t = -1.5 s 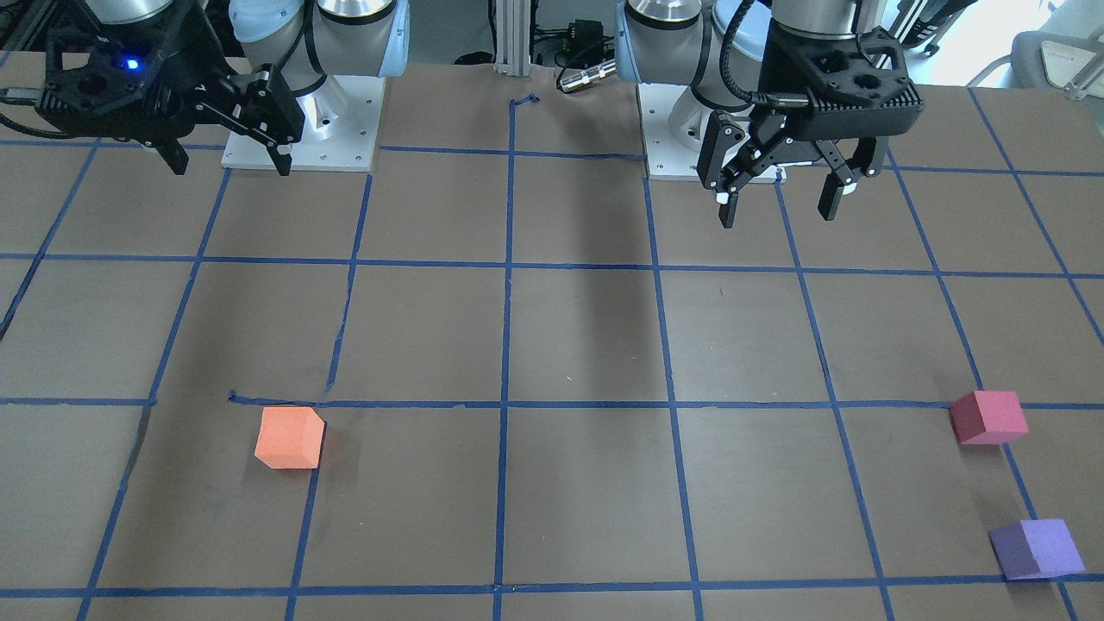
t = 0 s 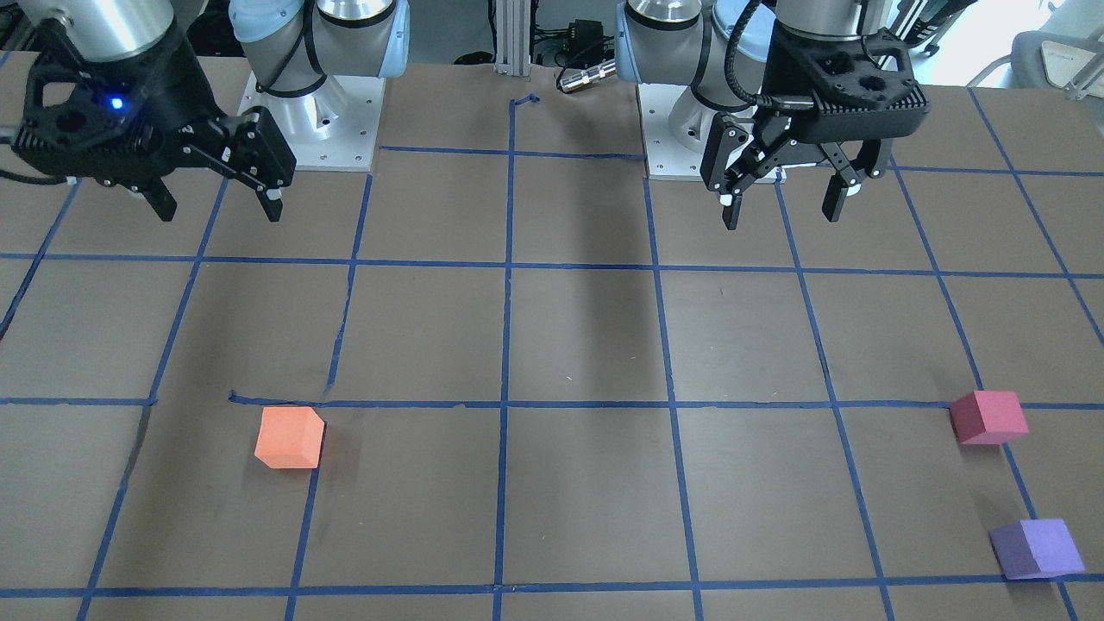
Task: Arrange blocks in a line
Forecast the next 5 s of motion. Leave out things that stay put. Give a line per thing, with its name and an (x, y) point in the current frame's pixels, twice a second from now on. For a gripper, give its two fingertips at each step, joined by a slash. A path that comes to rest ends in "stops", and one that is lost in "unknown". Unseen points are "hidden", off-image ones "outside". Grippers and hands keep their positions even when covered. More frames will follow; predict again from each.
orange block: (290, 438) (290, 438) (290, 438) (290, 438) (291, 439) (301, 441) (326, 442) (404, 440) (501, 433) (517, 427) (527, 424)
robot's right gripper: (276, 261)/(179, 261) (275, 415)/(192, 413) (281, 459)/(208, 456) (323, 449)/(252, 450) (327, 441)/(258, 445) (311, 439)/(267, 442) (341, 440)/(300, 440) (467, 437)/(427, 433) (539, 421)/(501, 414) stops

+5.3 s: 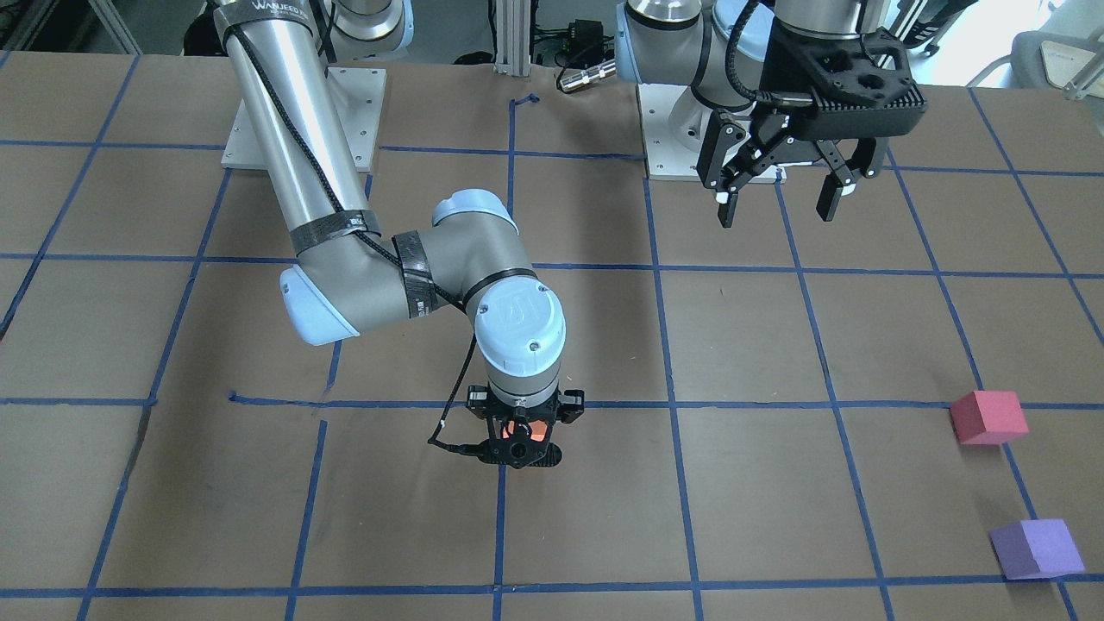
robot's left gripper: (821, 219)/(730, 225) (818, 219)/(727, 225) (817, 221)/(726, 227) (789, 225)/(699, 228) (751, 280)/(665, 284) (642, 346)/(565, 348) (579, 399)/(507, 400) (567, 421)/(500, 419) (563, 427)/(501, 424) (546, 425)/(498, 423) (548, 429)/(511, 428)
robot's right gripper: (546, 422)/(509, 420) (553, 423)/(500, 424) (543, 426)/(474, 427) (391, 345)/(308, 347) (337, 187)/(249, 194) (317, 182)/(226, 186) (312, 185)/(220, 188) (307, 188)/(214, 190) (293, 195)/(199, 195) (288, 203)/(192, 202) (286, 203)/(190, 202)

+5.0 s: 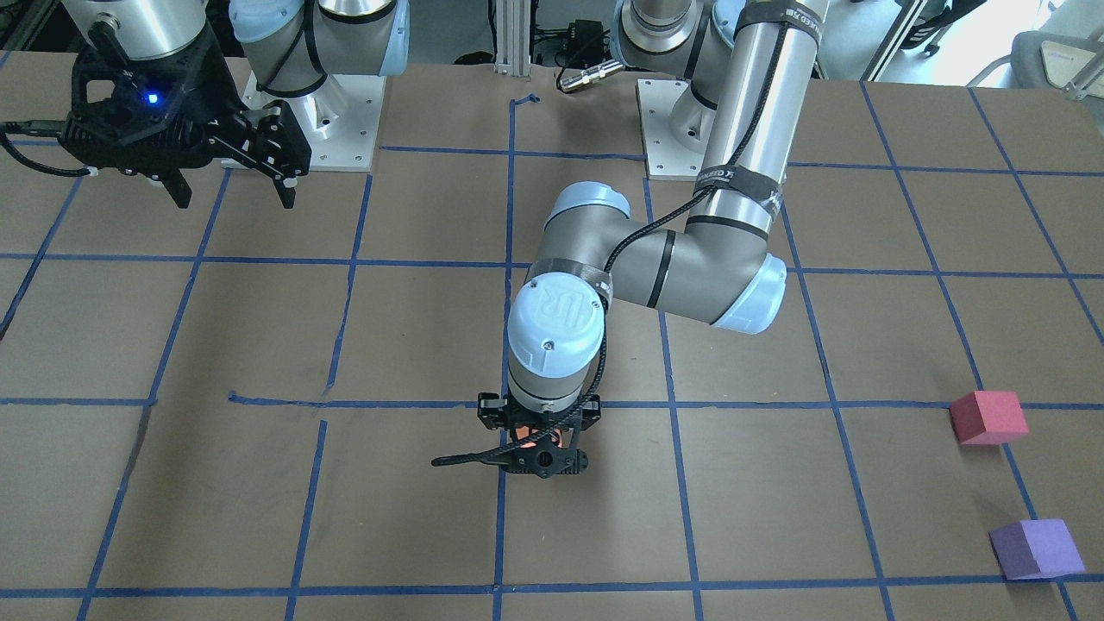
orange block: (540, 426) (663, 446) (787, 467) (891, 481) (944, 479) (997, 477) (1023, 469) (1024, 460) (1014, 465) stops
robot's left gripper: (555, 431)/(518, 431) (668, 447)/(630, 455) (822, 471)/(786, 483) (946, 491)/(907, 497) (1001, 511)/(960, 509) (1018, 494)/(979, 490) (1041, 467)/(1005, 464) (1031, 464)/(997, 461) (1013, 471)/(981, 469) (1015, 475)/(982, 473) (1042, 484)/(982, 480)

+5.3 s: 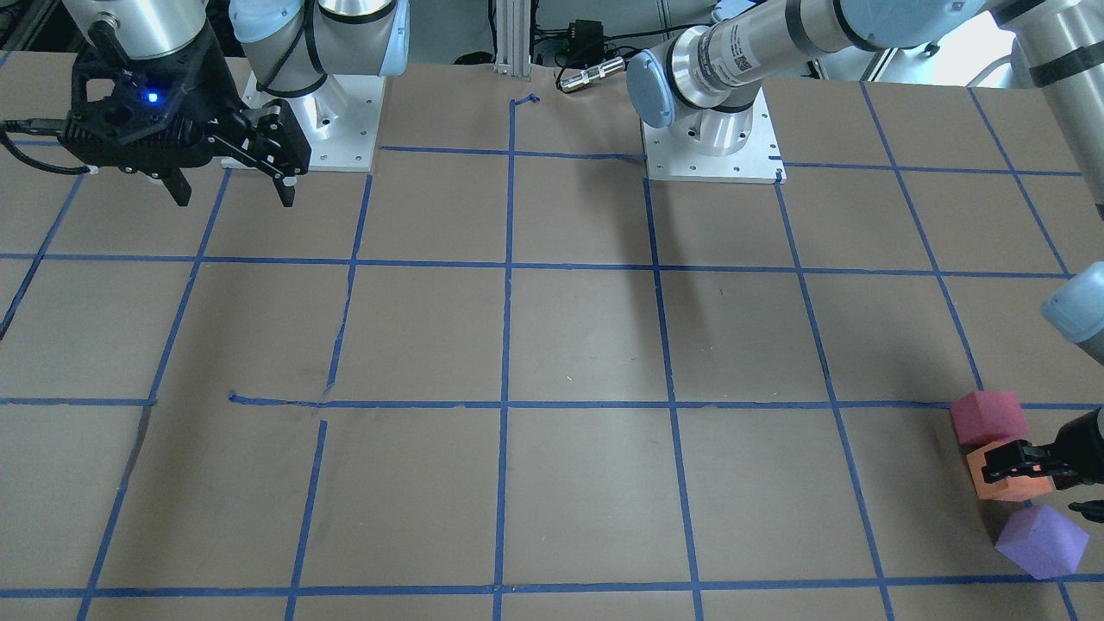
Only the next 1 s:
robot's left gripper: (1053, 484)/(988, 478) (1058, 404)/(984, 395) (1000, 256)/(918, 247)

